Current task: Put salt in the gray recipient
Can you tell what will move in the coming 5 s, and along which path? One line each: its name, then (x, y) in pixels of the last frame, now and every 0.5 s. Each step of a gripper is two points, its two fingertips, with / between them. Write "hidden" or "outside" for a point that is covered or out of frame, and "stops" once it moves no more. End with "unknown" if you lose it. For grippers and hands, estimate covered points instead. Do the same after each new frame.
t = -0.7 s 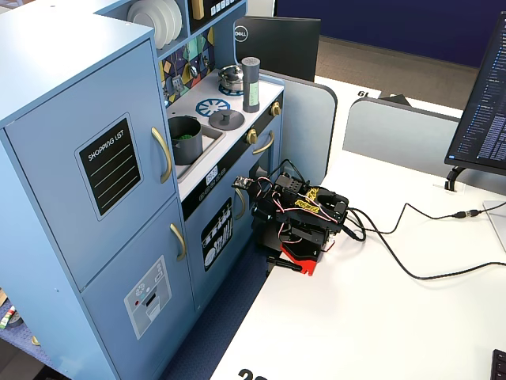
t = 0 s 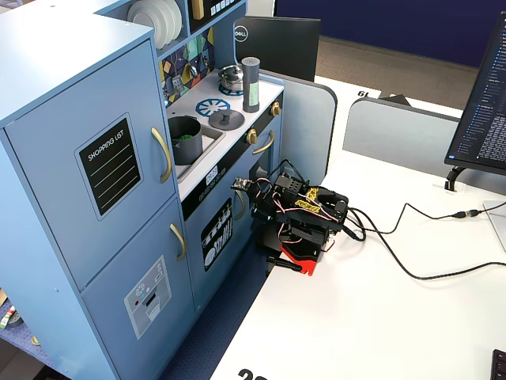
gray salt shaker with pale green label: (251, 85) (251, 85) (251, 85) (251, 85) (249, 83) (246, 79) (243, 76) (215, 84) (189, 92) (173, 97) (169, 99)
black robot gripper: (253, 227)/(256, 229) (256, 174)/(262, 174) (251, 123)/(266, 123) (241, 96)/(264, 95) (237, 86)/(259, 85) (233, 80)/(255, 80) (230, 74)/(251, 74) (205, 75)/(216, 89) (182, 78)/(184, 102) (169, 82)/(166, 107) (168, 86)/(164, 110)

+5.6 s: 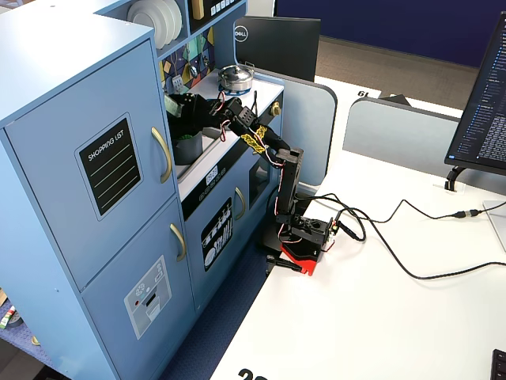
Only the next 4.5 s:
gray salt shaker with pale green label: (168, 104) (198, 95) (228, 85) (252, 78) (251, 84) stops
black robot gripper: (168, 95)/(164, 117) (193, 87)/(199, 102) (218, 80)/(233, 86) (239, 75)/(260, 75) (238, 81)/(259, 81) (232, 87)/(259, 83) (239, 115)/(262, 111) (247, 163)/(262, 163) (247, 215)/(258, 217) (251, 226)/(256, 229)

